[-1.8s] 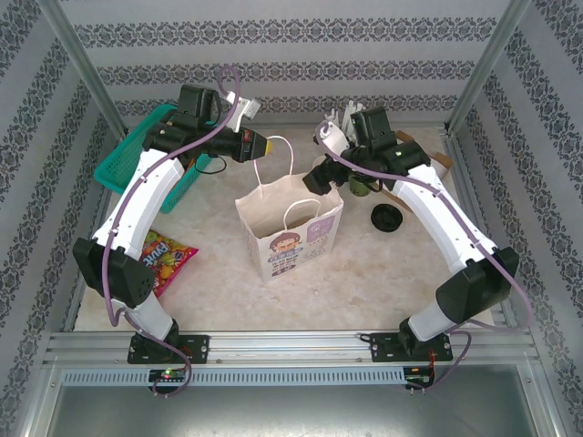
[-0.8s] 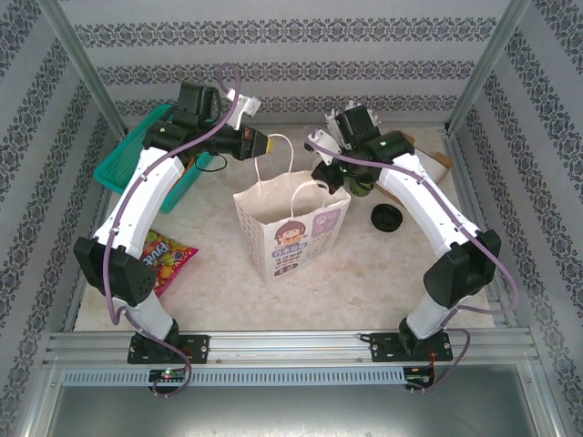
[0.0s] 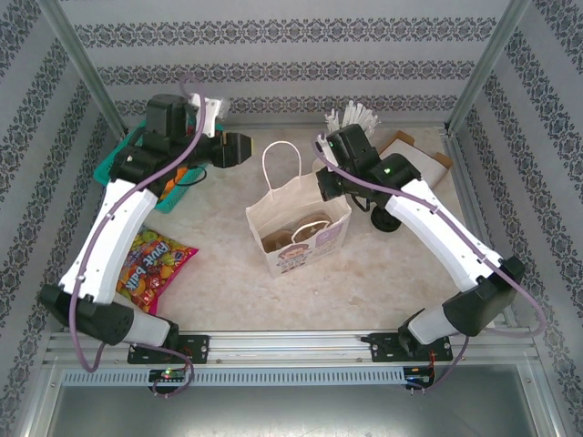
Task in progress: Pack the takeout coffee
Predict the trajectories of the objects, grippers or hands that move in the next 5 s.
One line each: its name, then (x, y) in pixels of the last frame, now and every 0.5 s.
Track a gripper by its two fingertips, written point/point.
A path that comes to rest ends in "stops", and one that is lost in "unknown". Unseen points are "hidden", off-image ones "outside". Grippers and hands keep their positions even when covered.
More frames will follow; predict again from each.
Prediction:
white printed paper bag: (299, 219) (287, 224) (278, 225) (276, 227) (283, 222) (282, 206) (276, 190) stops
robot's left gripper: (238, 141)/(253, 144) (216, 167)/(236, 167) (202, 184)/(233, 182) (187, 187)/(222, 180) (188, 186)/(223, 179) (192, 182)/(226, 175) (178, 178)/(214, 169) (177, 197)/(211, 184) (203, 210)/(233, 196) (208, 212)/(237, 198) (202, 214)/(232, 200)
robot's right gripper: (326, 179)/(326, 179) (321, 188)/(323, 188) (308, 182)/(335, 172) (294, 194)/(304, 175) (297, 184)/(297, 184) (305, 185)/(305, 184) (317, 179)/(317, 179) (318, 190)/(319, 190) (299, 184)/(316, 189) (277, 186)/(310, 186) (347, 169)/(381, 176)

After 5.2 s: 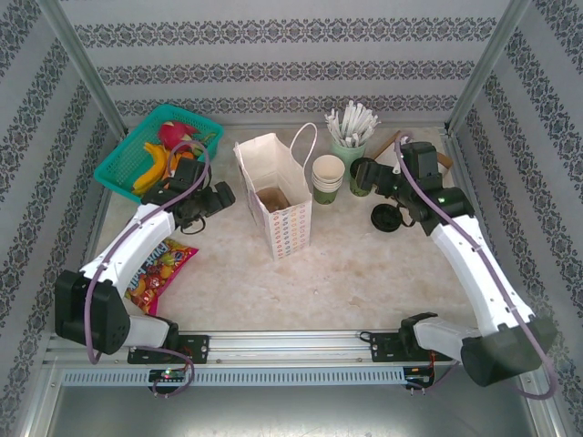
green coffee cup with black lid: (362, 178) (362, 178) (362, 178) (362, 178) (361, 183) (356, 200) (350, 218) (347, 224) stops
robot's left gripper: (198, 214)/(227, 198) (190, 209)/(218, 193) (188, 208)/(216, 192) (187, 206)/(216, 189) (187, 206)/(215, 190) (181, 205)/(210, 188) (180, 208)/(209, 191) (184, 203)/(212, 187) stops
robot's right gripper: (366, 173)/(400, 180) (362, 169)/(391, 178) (356, 166)/(385, 171) (355, 169)/(382, 173) (355, 172)/(377, 176) (348, 193)/(372, 197) (341, 211)/(366, 214) (337, 220)/(363, 222) (336, 221)/(367, 226) (338, 215)/(369, 224) (334, 218)/(366, 227)

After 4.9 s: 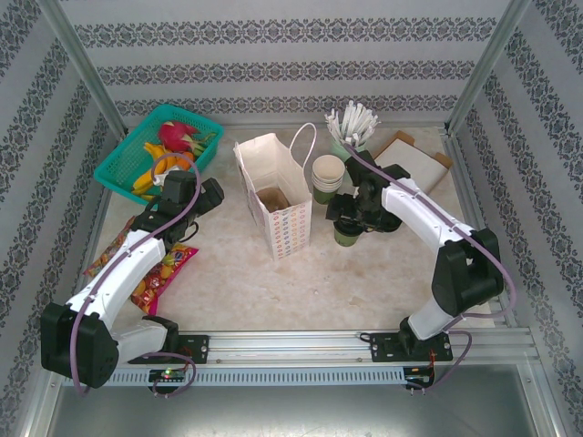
robot's left gripper: (184, 205)/(213, 189) (184, 205)/(213, 189) (185, 206)/(214, 190) (183, 207)/(213, 193) (183, 208)/(214, 194) (184, 209)/(214, 194) (186, 199)/(216, 186) (193, 139)/(225, 136) (233, 127)/(252, 139) (258, 137)/(263, 142) (264, 146)/(266, 148)
robot's right gripper: (335, 219)/(366, 227) (333, 220)/(365, 227) (334, 222)/(367, 226) (335, 224)/(368, 227) (335, 226)/(368, 228) (336, 224)/(369, 226) (340, 225)/(369, 227) (339, 226)/(368, 226) (342, 227)/(371, 226) (345, 227)/(374, 227) (346, 228)/(378, 226)

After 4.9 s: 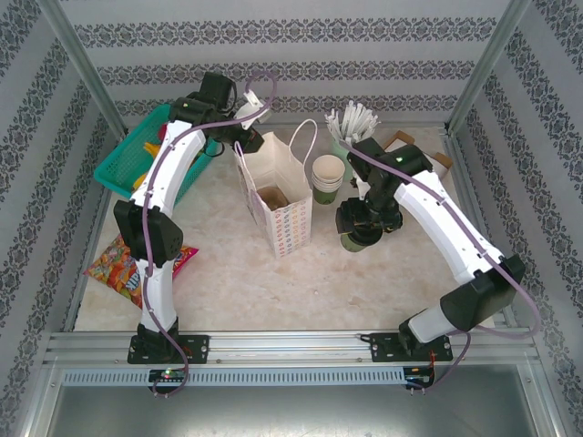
white printed paper bag: (277, 193) (283, 202) (286, 205) (288, 208) stops
green coffee cup with black lid: (361, 233) (347, 200) (317, 195) (288, 189) (289, 193) (289, 197) (289, 199) (290, 202) (292, 207) stops
robot's left gripper: (261, 143)/(262, 145) (266, 151)/(268, 153) (271, 161)/(275, 164) (265, 155)/(275, 163) (245, 143)/(266, 153) (213, 150)/(247, 159) (225, 172)/(251, 176) (239, 177)/(260, 180) (247, 184)/(248, 184) (250, 190)/(251, 190) (252, 191)/(252, 191)
robot's right gripper: (347, 231)/(378, 229) (337, 200)/(370, 198) (304, 188)/(336, 182) (277, 191)/(309, 182) (275, 198)/(307, 188) (274, 201)/(305, 191) (275, 203)/(306, 192) (274, 205)/(305, 194) stops

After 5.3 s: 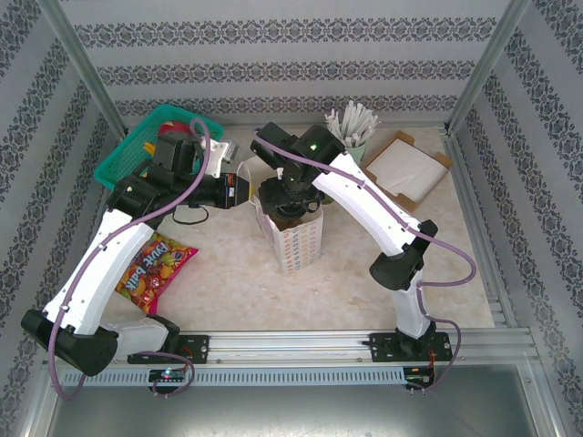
green coffee cup with black lid: (290, 208) (293, 211) (294, 212) (295, 213) (296, 218) (297, 220) (298, 221) (299, 223) (300, 227) stops
robot's left gripper: (253, 191)/(254, 191) (254, 194)/(254, 194) (258, 196)/(259, 196) (257, 197)/(263, 201) (220, 155)/(252, 164) (224, 132)/(256, 137) (257, 154)/(272, 163) (264, 162)/(268, 165) (268, 167)/(269, 168) (264, 161)/(265, 161) (264, 163)/(264, 163)
robot's right gripper: (274, 207)/(305, 199) (279, 210)/(310, 202) (280, 212)/(311, 204) (280, 213)/(311, 204) (282, 219)/(311, 208) (281, 222)/(310, 210) (282, 223)/(310, 211) (282, 226)/(311, 214) (284, 229)/(313, 219) (288, 235)/(318, 225) (288, 236)/(318, 226)

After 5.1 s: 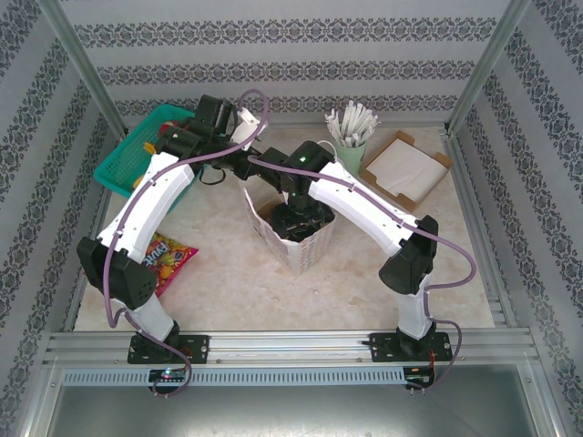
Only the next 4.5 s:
robot's right gripper: (288, 236)/(317, 226) (289, 237)/(317, 225) (289, 238)/(317, 225) (291, 237)/(319, 224) (293, 241)/(320, 227) (295, 244)/(322, 230) stops

